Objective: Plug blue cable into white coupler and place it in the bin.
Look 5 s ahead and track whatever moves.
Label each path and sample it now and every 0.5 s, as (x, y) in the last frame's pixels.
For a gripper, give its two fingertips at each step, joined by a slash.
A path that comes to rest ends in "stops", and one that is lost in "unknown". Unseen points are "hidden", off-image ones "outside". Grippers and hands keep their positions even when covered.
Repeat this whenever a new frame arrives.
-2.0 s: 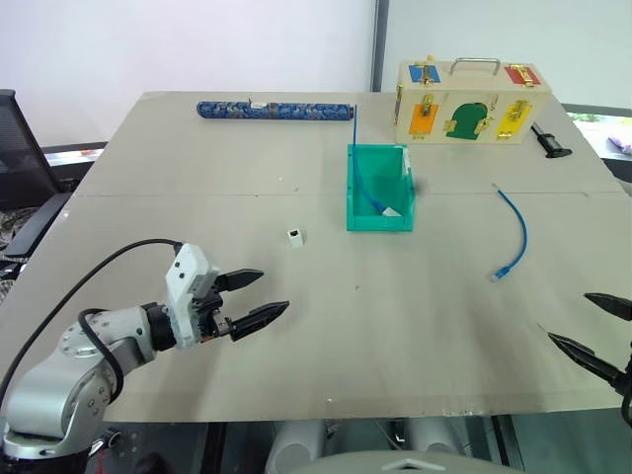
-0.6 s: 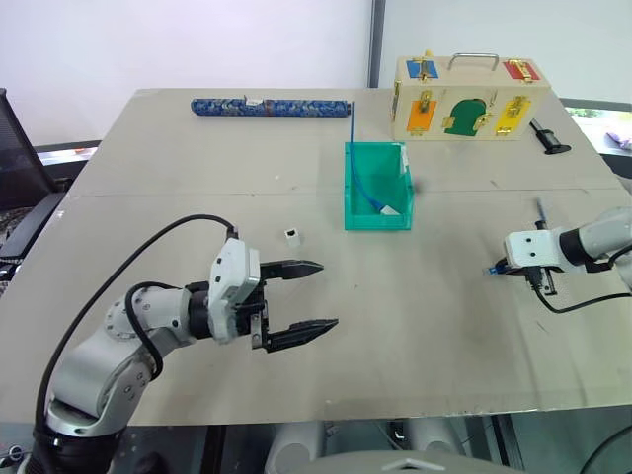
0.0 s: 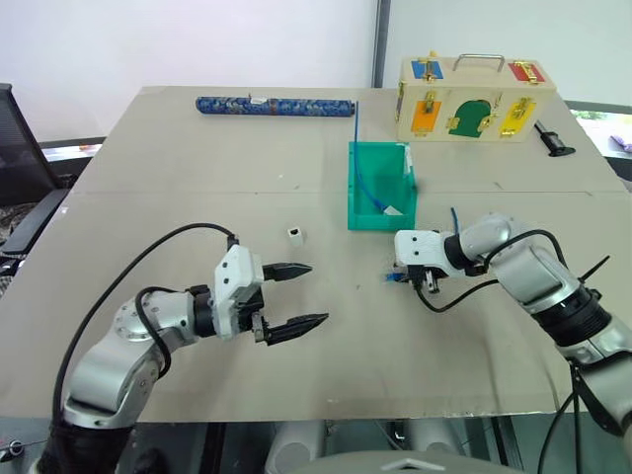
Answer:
blue network cable: (440, 257) (443, 257) (440, 256) (451, 251) (464, 187) (461, 180) (465, 177) (474, 169) (481, 169) (498, 173) (428, 111)
white coupler: (294, 237) (294, 237) (294, 237) (294, 237) hidden hidden hidden hidden (294, 237) (293, 238) (339, 245)
left gripper: (313, 269)/(329, 315) (351, 258)/(364, 301) (382, 260)/(393, 298) (399, 268)/(400, 274) (404, 211)/(405, 217) (402, 205)/(403, 212) (398, 202)/(402, 215) (361, 198)/(375, 232) (285, 220)/(300, 244) (297, 236)/(302, 244) (343, 244)/(348, 255)
right gripper: (400, 274)/(401, 280) (452, 266)/(435, 313) (517, 300)/(478, 343) (508, 297)/(468, 332) (445, 239)/(421, 245) (406, 199)/(403, 205) (408, 202)/(404, 206) (411, 206)/(408, 210) (420, 204)/(416, 208) (432, 208)/(428, 212) (380, 186)/(374, 195)

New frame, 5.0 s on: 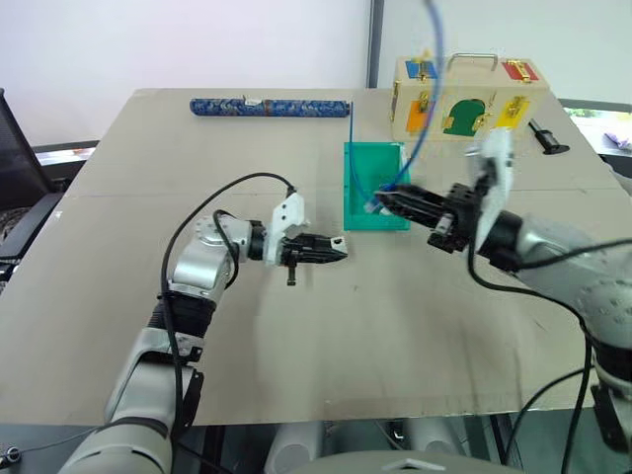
blue network cable: (428, 111) (393, 145) (359, 179) (347, 191) (346, 191) (337, 199) (326, 211) (317, 217) (318, 218) (315, 213) (322, 209)
white coupler: (339, 245) (350, 256) (362, 266) (365, 270) (365, 270) (365, 270) (365, 272) (363, 272) (362, 275) stops
left gripper: (343, 244)/(348, 255) (353, 253)/(358, 264) (362, 262)/(368, 274) (365, 265)/(371, 277) (365, 265)/(371, 277) (365, 265)/(371, 278) (365, 267)/(371, 279) (363, 268)/(369, 279) (362, 271)/(368, 282) stops
right gripper: (380, 186)/(374, 195) (373, 214)/(369, 222) (366, 242)/(364, 250) (365, 252)/(364, 260) (366, 251)/(365, 259) (364, 253)/(364, 261) (364, 258)/(364, 266) (360, 257)/(360, 266) (359, 260)/(359, 269) (355, 259)/(355, 267) (357, 258)/(354, 273)

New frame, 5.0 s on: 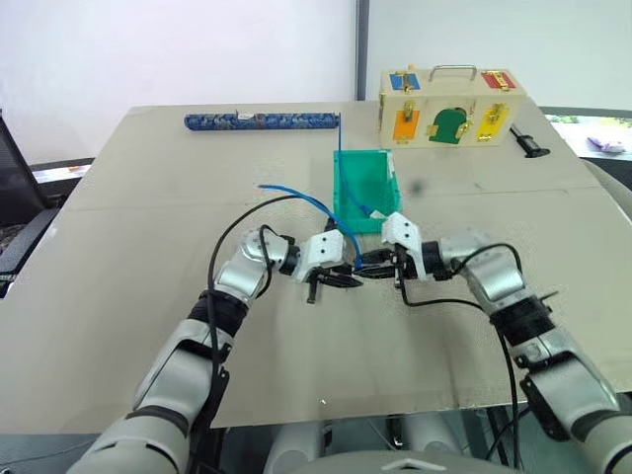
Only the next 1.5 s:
blue network cable: (322, 209) (303, 177) (336, 169) (357, 163)
white coupler: (357, 276) (357, 247) (375, 224) (386, 206)
left gripper: (357, 272)/(363, 283) (358, 244)/(365, 256) (373, 204)/(376, 213) (360, 189)/(364, 194)
right gripper: (357, 258)/(354, 273) (420, 210)/(396, 264) (469, 231)/(431, 272) (507, 246)/(460, 276)

